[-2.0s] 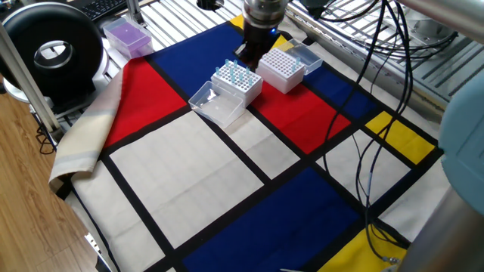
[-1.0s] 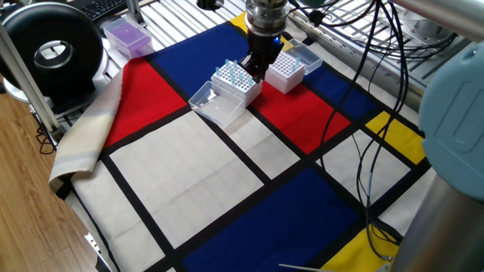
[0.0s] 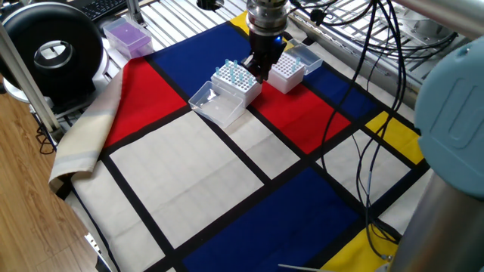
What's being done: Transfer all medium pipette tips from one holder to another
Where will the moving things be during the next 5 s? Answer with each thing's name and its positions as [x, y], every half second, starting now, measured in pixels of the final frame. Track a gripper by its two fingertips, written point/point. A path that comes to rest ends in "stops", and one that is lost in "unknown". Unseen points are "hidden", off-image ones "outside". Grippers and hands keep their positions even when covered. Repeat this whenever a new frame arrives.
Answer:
gripper: [259, 80]/[265, 76] [253, 78]/[260, 74] [247, 76]/[255, 71] [244, 75]/[252, 70] [243, 76]/[250, 72] [243, 79]/[249, 75] [244, 79]/[251, 75] [245, 79]/[252, 75] [243, 80]/[251, 75] [245, 80]/[253, 76] [247, 81]/[255, 77]

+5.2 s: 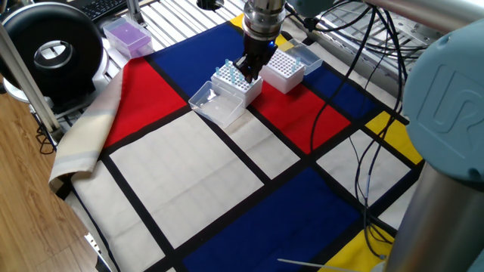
blue pipette tip: [250, 84] [250, 84] [250, 84] [250, 83] [249, 83] [250, 68] [255, 56] [259, 53] [259, 53] [270, 56] [288, 61]
gripper: [248, 82]/[254, 78] [248, 81]/[253, 78] [248, 79]/[248, 79] [245, 75]/[246, 75] [244, 66]/[244, 66] [245, 54]/[246, 54] [257, 45]/[257, 45] [276, 41]/[277, 41] [287, 45]/[287, 44] [287, 49]/[287, 49] [286, 51]/[287, 51]

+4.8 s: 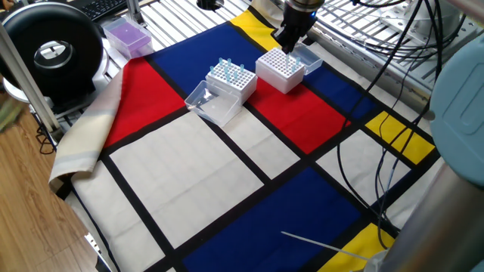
gripper: [286, 51]/[287, 51] [287, 53]/[288, 53] [289, 56]/[289, 55] [289, 57]/[289, 57] [288, 57]/[288, 57] [289, 57]/[290, 56] [289, 56]/[289, 56] [287, 55]/[287, 55] [286, 55]/[286, 55] [284, 56]/[285, 56] [282, 61]/[286, 59]

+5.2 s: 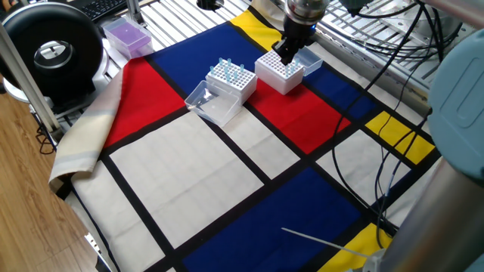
gripper: [282, 63]/[288, 60] [286, 67]/[291, 64] [288, 63]/[291, 62] [293, 59]/[294, 58] [300, 62]/[301, 61] [297, 62]/[299, 61] [286, 59]/[290, 57] [273, 56]/[279, 53] [258, 56]/[264, 52] [247, 58]/[254, 55] [240, 58]/[246, 54]

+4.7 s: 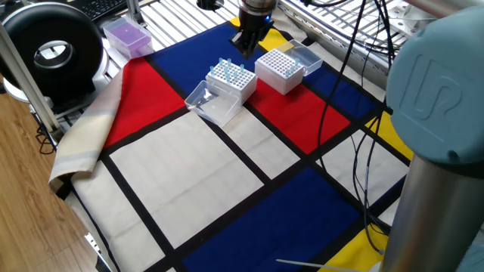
gripper: [244, 59]/[251, 55] [239, 59]/[245, 55] [238, 60]/[244, 55] [238, 60]/[244, 56] [240, 58]/[244, 55] [239, 61]/[245, 58] [239, 64]/[245, 60] [239, 65]/[244, 62] [240, 68]/[246, 64] [240, 70]/[246, 67] [242, 71]/[246, 68]

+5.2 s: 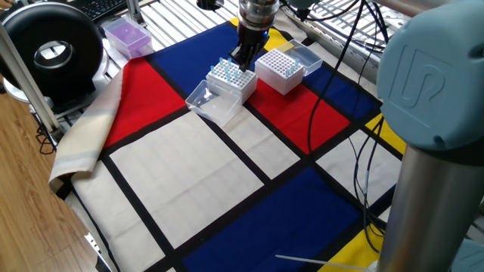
blue pipette tip: [243, 73] [243, 73] [242, 72] [241, 71] [241, 68] [241, 57] [241, 57] [247, 53] [269, 37] [273, 39] [290, 49]
gripper: [243, 70]/[246, 68] [244, 68]/[245, 67] [242, 63]/[243, 63] [242, 51]/[242, 51] [248, 40]/[248, 40] [260, 34]/[260, 34] [272, 30]/[272, 30] [280, 33]/[281, 33] [286, 39]/[287, 39] [291, 43]/[291, 43] [293, 45]/[293, 45]

